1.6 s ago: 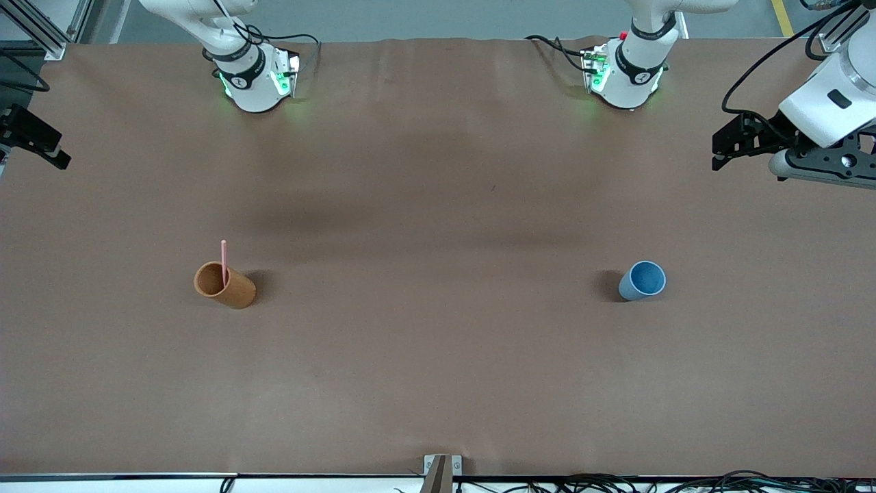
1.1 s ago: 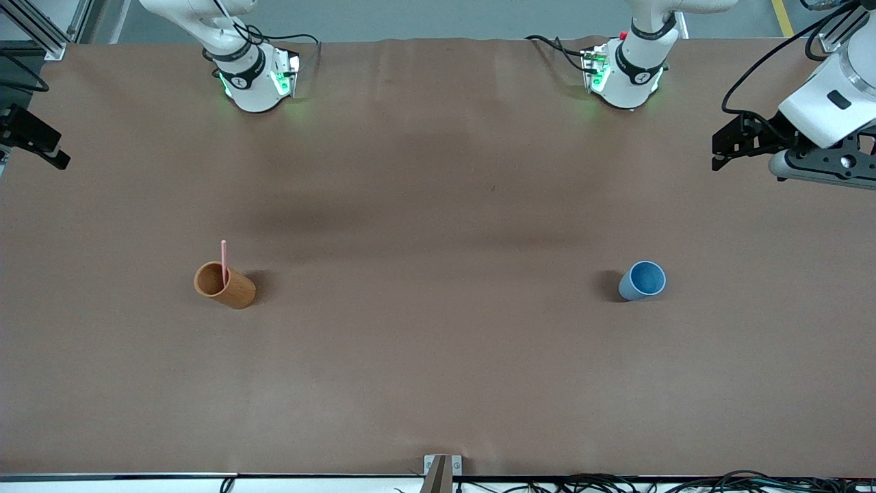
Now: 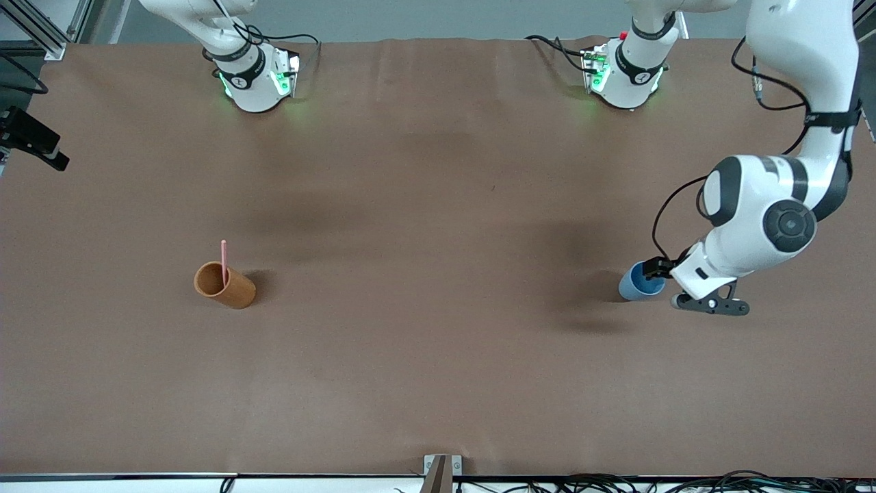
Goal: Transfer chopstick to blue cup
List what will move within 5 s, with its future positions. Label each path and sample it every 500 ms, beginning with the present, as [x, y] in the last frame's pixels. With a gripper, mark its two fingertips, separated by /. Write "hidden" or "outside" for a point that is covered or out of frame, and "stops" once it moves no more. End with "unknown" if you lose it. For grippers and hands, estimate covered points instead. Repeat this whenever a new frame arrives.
blue cup: [642, 281] [641, 284] [639, 287] [563, 277] [488, 259] [451, 252] [446, 252] stops
robot's left gripper: [649, 278]/[690, 283] [645, 288]/[669, 291] [656, 292]/[658, 292] [592, 285]/[594, 285] [494, 250]/[496, 250] [461, 247]/[463, 247] [457, 250]/[459, 249] [453, 255]/[462, 252] [482, 254]/[522, 244] [612, 231]/[663, 234] [700, 152]/[761, 162]
robot's right gripper: [4, 161]/[64, 166] [2, 163]/[63, 168] [7, 179]/[68, 184] [74, 222]/[128, 224] [158, 238]/[205, 241] [196, 238]/[234, 241] [212, 238]/[239, 241] [214, 242]/[232, 243] [216, 243]/[228, 244] [218, 244]/[222, 244] [204, 245]/[209, 246]

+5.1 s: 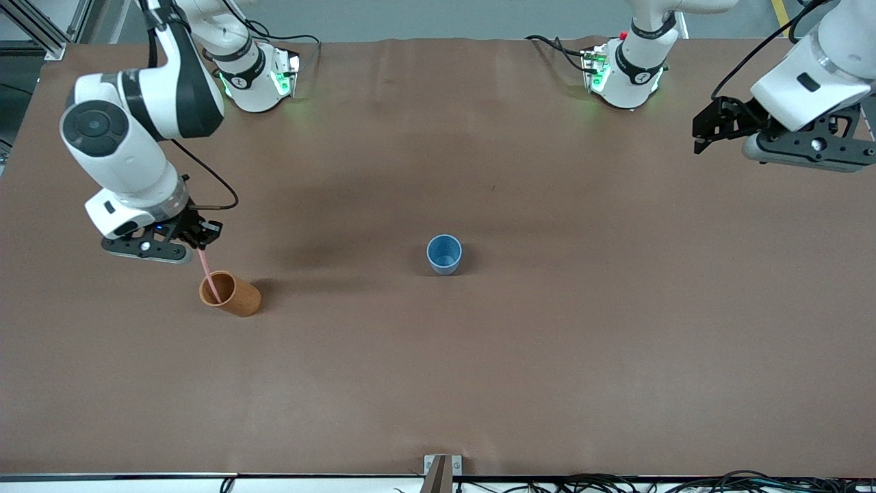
pink chopstick: [211, 278] [225, 266] [240, 253] [302, 237] [380, 229] [415, 227] [421, 226] [419, 227] [424, 228] [433, 230] [443, 233]
robot's left gripper: [698, 150]/[758, 159] [692, 161]/[751, 170] [699, 162]/[757, 172] [707, 162]/[766, 172] [712, 163]/[772, 172] [713, 163]/[772, 172] [713, 163]/[772, 172] [715, 168]/[774, 175] stops
robot's right gripper: [196, 244]/[201, 245] [163, 236]/[168, 237] [182, 211]/[188, 212] [303, 180]/[308, 182] [375, 191]/[380, 193] [417, 185]/[421, 187] [418, 188]/[422, 190] [417, 188]/[422, 189] [429, 189]/[433, 191] [435, 195]/[439, 196] [445, 206]/[450, 208]

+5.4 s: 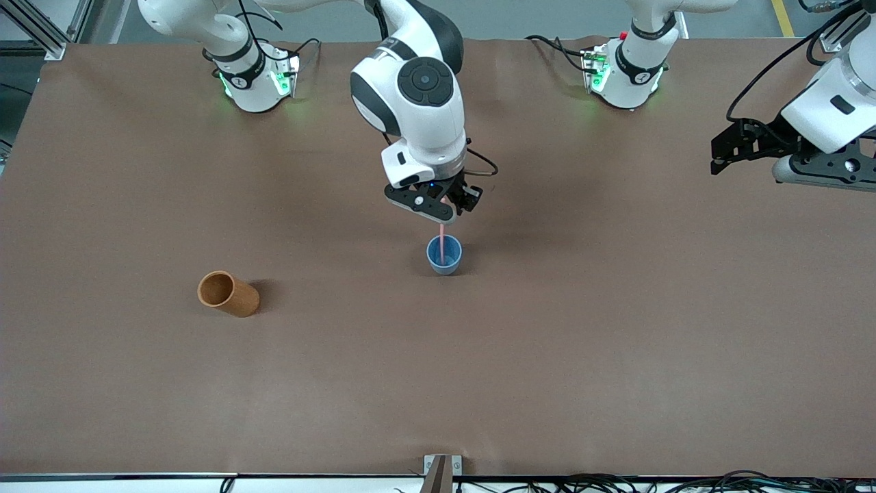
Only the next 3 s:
robot's right gripper: [439, 203]/[459, 211] [407, 208]/[450, 223] [241, 202]/[289, 217] [109, 180]/[161, 195] [0, 151]/[64, 160] [3, 154]/[68, 159] [26, 162]/[88, 164]

